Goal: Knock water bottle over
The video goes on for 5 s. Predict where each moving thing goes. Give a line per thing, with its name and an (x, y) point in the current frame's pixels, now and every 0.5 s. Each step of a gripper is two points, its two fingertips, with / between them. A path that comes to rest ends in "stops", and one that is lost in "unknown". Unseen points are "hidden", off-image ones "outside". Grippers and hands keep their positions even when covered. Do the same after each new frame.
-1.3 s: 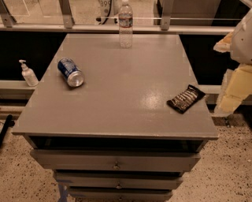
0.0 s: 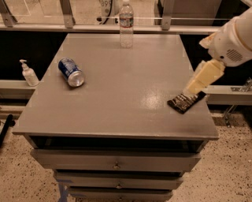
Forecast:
clear plastic water bottle: (126, 24) (126, 24) (126, 24) (126, 24) (126, 24) (126, 24) (126, 24) (126, 24) (128, 23) (130, 23) (130, 21)
robot gripper with yellow fingers: (185, 94)/(200, 43) (160, 70)/(180, 30) (151, 62)/(174, 25) (141, 60)/(165, 30) (124, 55)/(150, 32) (120, 48)/(144, 28) (116, 41)/(139, 24) (116, 34)/(131, 23) (120, 31)/(127, 26) (122, 31)/(129, 25) (123, 30)/(130, 23)

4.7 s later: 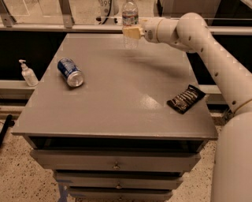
clear plastic water bottle: (130, 22) (131, 22) (134, 36) (138, 56) (142, 70) (144, 77) (144, 77) (144, 77) (143, 75) (142, 74) (141, 73)
robot gripper with yellow fingers: (122, 31)/(130, 25) (124, 31)/(130, 24) (131, 46)/(134, 37) (139, 67)/(138, 55) (147, 80)/(142, 66) (152, 85)/(144, 71) (152, 85)/(144, 71) (153, 86)/(141, 70) (158, 88)/(134, 65) (163, 86)/(141, 55) (167, 83)/(148, 45)

